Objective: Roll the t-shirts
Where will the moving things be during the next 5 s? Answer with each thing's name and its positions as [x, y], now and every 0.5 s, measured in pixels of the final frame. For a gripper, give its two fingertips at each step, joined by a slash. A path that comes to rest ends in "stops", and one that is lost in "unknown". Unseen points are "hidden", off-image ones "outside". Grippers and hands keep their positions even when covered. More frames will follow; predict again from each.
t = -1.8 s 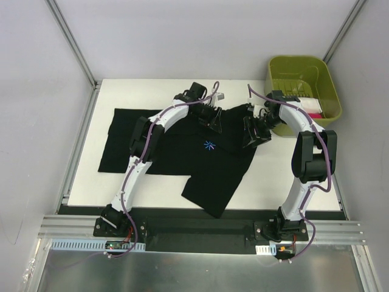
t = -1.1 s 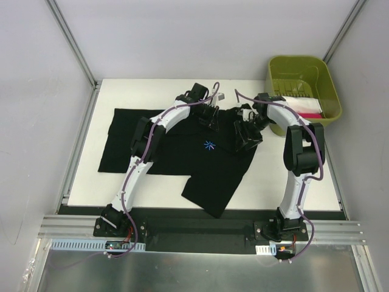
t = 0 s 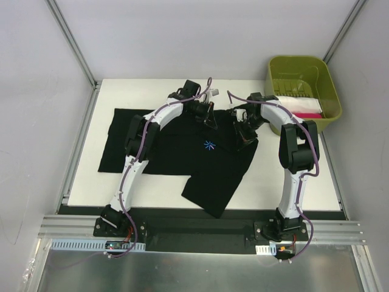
black t-shirt: [189, 150] [189, 150] [189, 150] [189, 150] [189, 150] [189, 150] [189, 149] [189, 142] [189, 135] stops
robot's left gripper: [217, 127]/[218, 127] [214, 125]/[214, 125] [209, 123]/[209, 123] [206, 126]/[207, 126] [197, 133]/[199, 133] [187, 122]/[189, 121] [147, 120]/[148, 120] [140, 122]/[141, 122] [135, 108]/[144, 109] [129, 114]/[142, 117] [126, 152]/[139, 151]
robot's right gripper: [238, 149]/[238, 149] [234, 145]/[234, 145] [234, 144]/[234, 144] [230, 144]/[230, 144] [231, 156]/[233, 155] [229, 135]/[233, 133] [244, 119]/[245, 119] [247, 112]/[247, 112] [244, 108]/[250, 100] [230, 147]/[234, 132] [227, 192]/[222, 183]

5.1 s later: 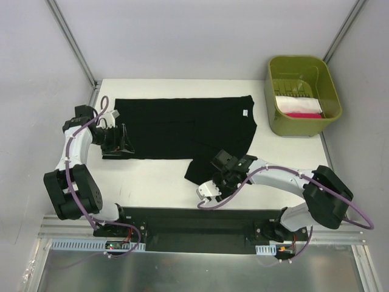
black t-shirt: [189, 135] [189, 135] [189, 135] [187, 133] [187, 133] [188, 134] [188, 134] [187, 133] [190, 128] [191, 127] [194, 123]
robot's left gripper: [121, 153]/[133, 150] [111, 155]/[122, 150] [101, 161]/[113, 155] [98, 159]/[108, 155] [101, 158]/[107, 156] [106, 156]/[107, 156] [107, 161]/[108, 160] [110, 157]/[111, 156] [109, 139]/[109, 138] [111, 134]/[112, 134] [111, 133]/[112, 133]
robot's right gripper: [223, 194]/[218, 187] [220, 197]/[217, 193] [222, 191]/[222, 191] [224, 175]/[224, 175] [229, 179]/[229, 179] [238, 171]/[238, 171] [248, 168]/[248, 168] [246, 132]/[246, 132] [245, 109]/[245, 109] [239, 99]/[239, 99] [234, 88]/[234, 87]

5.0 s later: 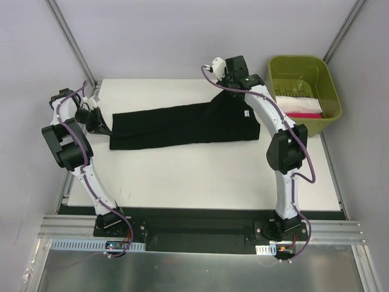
black t-shirt: [194, 123] [194, 123] [194, 123] [193, 122] [187, 123] [187, 124] [188, 131] [188, 139] [190, 145] [191, 148] [191, 148]
robot's left gripper: [111, 133]/[112, 133] [116, 129]/[117, 129] [114, 131]/[114, 131] [108, 130]/[109, 130] [102, 128]/[109, 127] [116, 132]/[120, 131] [118, 152]/[121, 152] [118, 174]/[121, 174] [112, 191]/[116, 192] [139, 100]/[146, 103] [187, 114]/[191, 115]
robot's right gripper: [233, 87]/[233, 87] [233, 90]/[233, 89] [232, 88]/[232, 88] [231, 85]/[232, 85] [226, 90]/[235, 79] [241, 114]/[248, 106] [247, 131]/[251, 127] [255, 140]/[257, 138] [260, 155]/[263, 151] [251, 109]/[258, 103] [238, 120]/[245, 116]

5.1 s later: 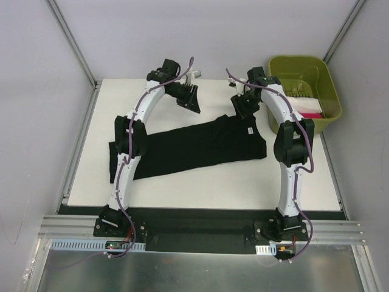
robot's left gripper: [197, 110]/[201, 112] [212, 122]/[216, 123] [210, 123]/[213, 124] [209, 122]/[212, 123] [210, 124]/[212, 125] [208, 124]/[211, 124] [210, 125]/[211, 125] [210, 126]/[211, 126] [209, 125]/[210, 126] [199, 119]/[200, 119] [186, 121]/[190, 122]
robot's right gripper: [238, 120]/[245, 117] [238, 125]/[245, 121] [239, 127]/[246, 123] [239, 127]/[246, 123] [240, 128]/[247, 124] [240, 128]/[247, 124] [240, 128]/[247, 124] [239, 129]/[247, 125] [239, 129]/[246, 125] [240, 127]/[247, 123] [241, 122]/[249, 118]

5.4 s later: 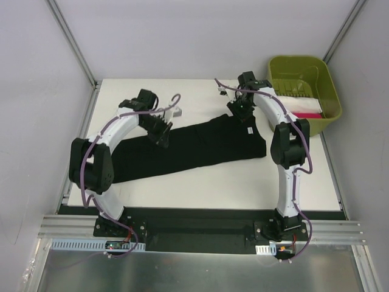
black t-shirt: [191, 147] [192, 147] [192, 147] [193, 146] [194, 146] [195, 146] [196, 145] [196, 145] stops
robot's left gripper: [167, 144]/[168, 145] [142, 161]/[142, 162] [139, 161]/[140, 163] [150, 165]/[151, 166] [188, 189]/[188, 190] [190, 179]/[190, 180] [194, 185]/[194, 186] [209, 177]/[209, 179] [215, 166]/[216, 167] [213, 167]/[213, 168] [222, 158]/[222, 159]
robot's right gripper: [238, 124]/[240, 122] [222, 123]/[223, 123] [200, 99]/[207, 91] [232, 109]/[245, 100] [245, 116]/[258, 108] [237, 116]/[237, 116] [226, 115]/[226, 115] [207, 103]/[207, 103] [217, 88]/[228, 80] [232, 114]/[246, 108] [242, 131]/[257, 127]

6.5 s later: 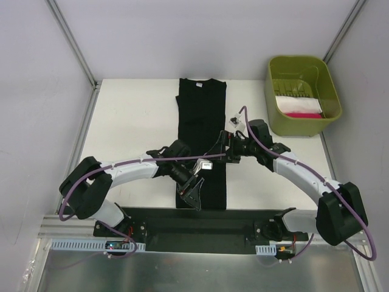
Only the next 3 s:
robot's left gripper: [196, 197]/[201, 204] [194, 183]/[203, 190] [185, 170]/[198, 181] [176, 153]/[191, 166] [176, 141]/[188, 157] [175, 127]/[178, 146] [160, 118]/[175, 136]
robot's right gripper: [208, 159]/[220, 161] [202, 142]/[214, 146] [205, 135]/[222, 135] [207, 127]/[226, 130] [210, 127]/[227, 132] [211, 111]/[229, 116] [233, 117]/[250, 124]

